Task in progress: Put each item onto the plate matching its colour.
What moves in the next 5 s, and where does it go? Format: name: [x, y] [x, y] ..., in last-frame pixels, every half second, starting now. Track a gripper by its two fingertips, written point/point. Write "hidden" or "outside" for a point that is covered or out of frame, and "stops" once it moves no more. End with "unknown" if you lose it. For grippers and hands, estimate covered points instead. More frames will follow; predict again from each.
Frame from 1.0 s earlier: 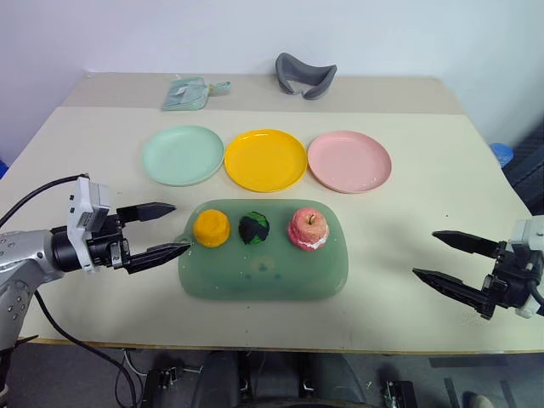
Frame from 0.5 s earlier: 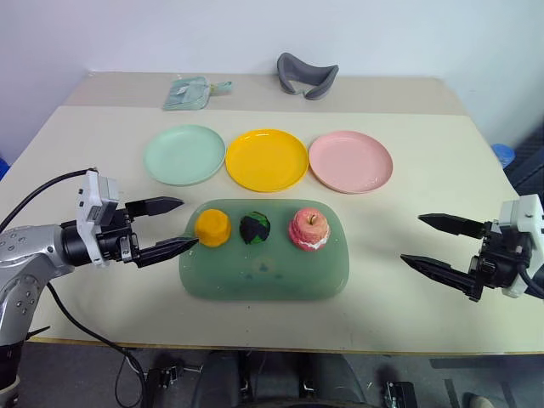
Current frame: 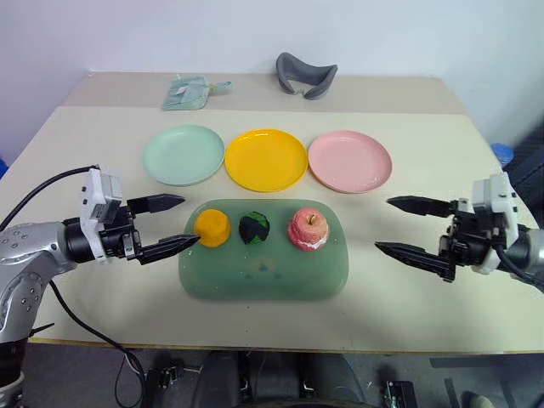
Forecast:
yellow clay lump: [212, 228] [212, 228] [211, 225] [210, 190] [228, 142] [257, 145] [259, 150] [261, 151] [266, 151] stops
green and black ball: [254, 228] [254, 228] [254, 228] [257, 227] [258, 227] [253, 228] [254, 227] [255, 227] [260, 225] [262, 221] [259, 213]
left gripper: [186, 199]/[201, 236] [187, 199]/[206, 231] [198, 205]/[219, 230] [200, 175]/[224, 193] [217, 132]/[243, 142] [247, 141]/[271, 144] [246, 148]/[272, 156] [244, 157]/[265, 183] [246, 195]/[260, 226] [251, 199]/[263, 220] [250, 184]/[259, 196]
right gripper: [386, 201]/[374, 243] [325, 191]/[321, 237] [305, 181]/[301, 227] [307, 171]/[299, 217] [321, 149]/[304, 191] [335, 132]/[308, 168] [333, 134]/[305, 167] [334, 160]/[310, 194] [341, 194]/[322, 232] [343, 191]/[323, 234] [340, 170]/[315, 215]

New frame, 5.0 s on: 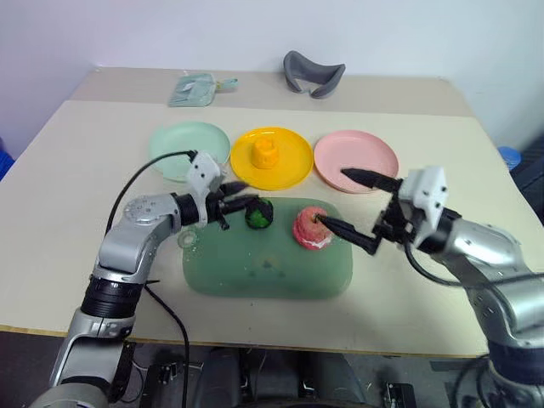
green and black ball: [259, 213] [259, 213] [259, 213] [262, 216] [230, 184] [191, 145] [182, 153] [180, 155] stops
pink apple: [314, 228] [314, 228] [314, 228] [314, 228] [314, 228] [314, 228] [314, 228] [313, 228] [311, 227] [310, 227] [330, 198]
left gripper: [250, 184]/[259, 196] [235, 171]/[251, 183] [246, 185]/[265, 212] [257, 194]/[272, 224] [224, 172]/[237, 185] [179, 139]/[195, 139] [174, 143]/[197, 141] [183, 157]/[207, 165] [203, 180]/[221, 207] [221, 201]/[231, 244] [220, 188]/[239, 223]
right gripper: [340, 170]/[315, 215] [304, 150]/[280, 191] [341, 189]/[317, 227] [348, 186]/[323, 227] [318, 162]/[293, 202] [281, 132]/[255, 172] [274, 131]/[249, 172] [283, 148]/[260, 187] [294, 177]/[274, 214] [303, 203]/[288, 233] [327, 179]/[309, 200]

